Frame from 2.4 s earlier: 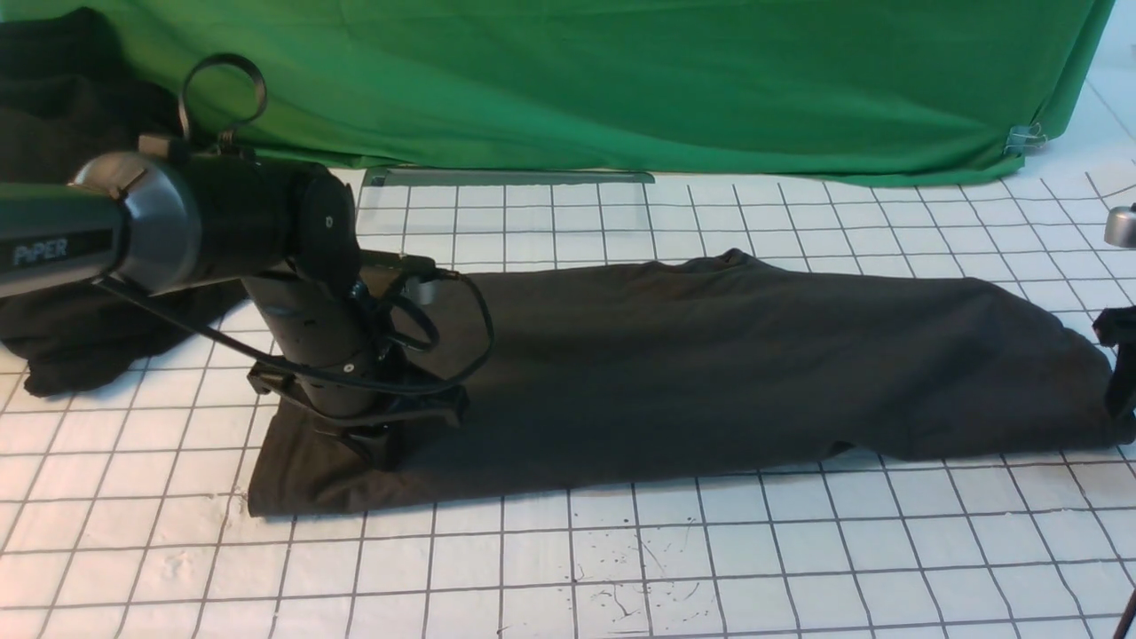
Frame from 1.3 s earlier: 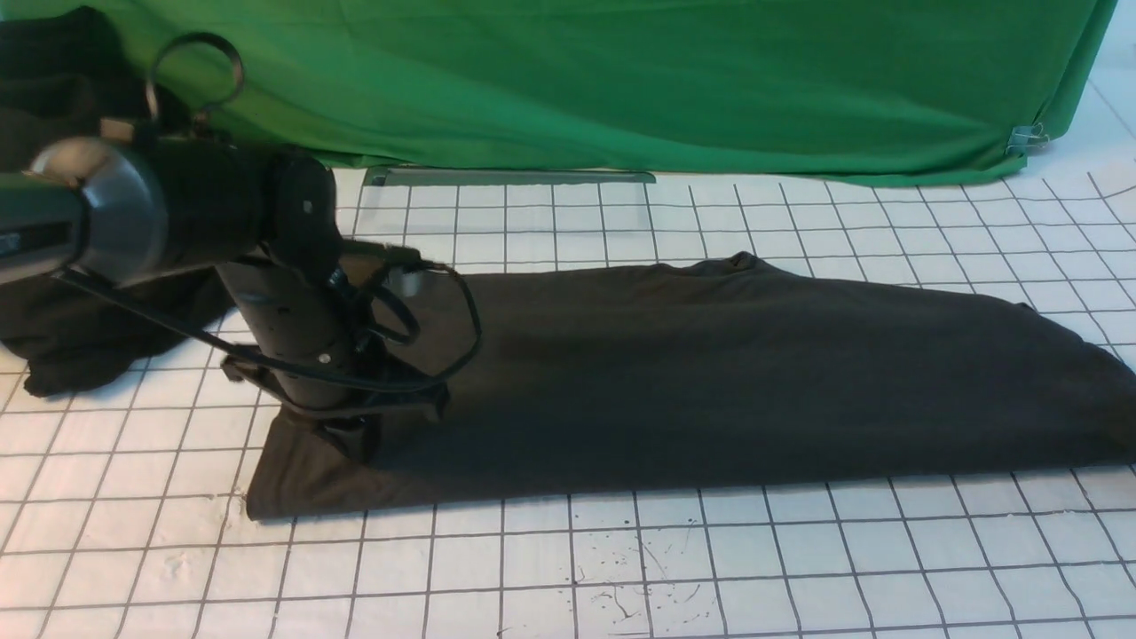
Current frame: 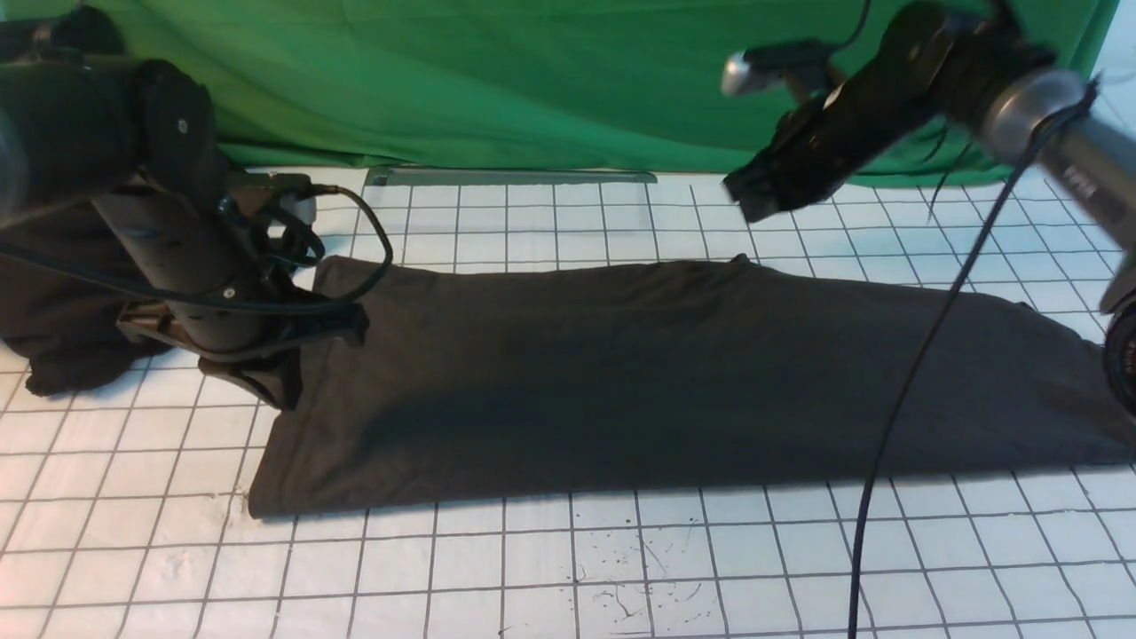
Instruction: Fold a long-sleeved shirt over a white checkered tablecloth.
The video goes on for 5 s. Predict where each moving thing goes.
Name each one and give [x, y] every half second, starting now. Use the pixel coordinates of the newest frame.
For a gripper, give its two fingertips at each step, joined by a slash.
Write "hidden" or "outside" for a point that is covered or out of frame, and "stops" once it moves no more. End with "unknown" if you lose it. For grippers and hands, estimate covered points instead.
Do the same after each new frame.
dark long-sleeved shirt: [685, 383] [685, 383] [685, 383] [685, 383] [657, 373] [604, 378] [551, 383] [506, 387] stops
robot's left gripper: [291, 395]/[291, 395] [272, 392]/[272, 392] [273, 438]/[274, 438] [268, 443]/[268, 443] [192, 405]/[193, 405] [188, 398]/[188, 398] [204, 389]/[205, 389] [223, 391]/[224, 391] [370, 420]/[371, 420] [270, 467]/[271, 467] [318, 373]/[319, 373]
robot's right gripper: [744, 210]/[745, 209] [1063, 231]/[1083, 230] [1057, 397]/[1134, 411] [1109, 391]/[1113, 391] [977, 242]/[981, 242] [493, 263]/[497, 262] [310, 365]/[340, 360] [489, 185]/[500, 182] [659, 317]/[659, 317] [699, 475]/[699, 475] [712, 422]/[712, 422]

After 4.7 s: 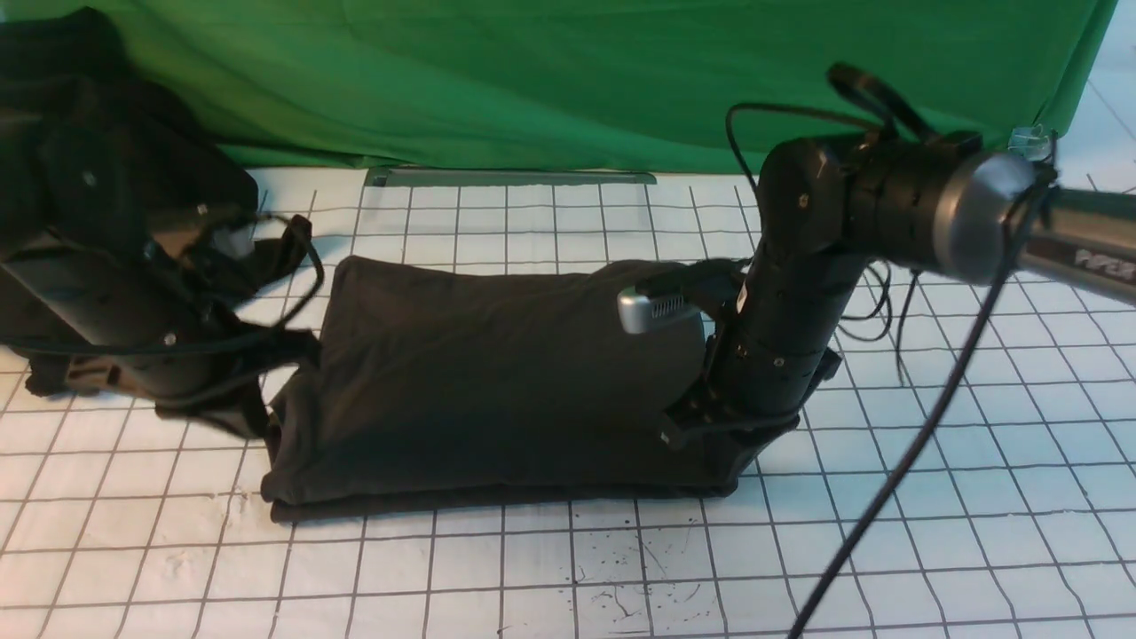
robot's left gripper: [257, 440]/[258, 440] [330, 447]/[330, 447] [222, 359]/[223, 359] outside outside outside outside [22, 587]/[24, 587] stops
robot's right gripper: [711, 476]/[711, 476] [705, 456]/[705, 456] [790, 221]/[790, 221] outside outside outside outside outside outside outside outside

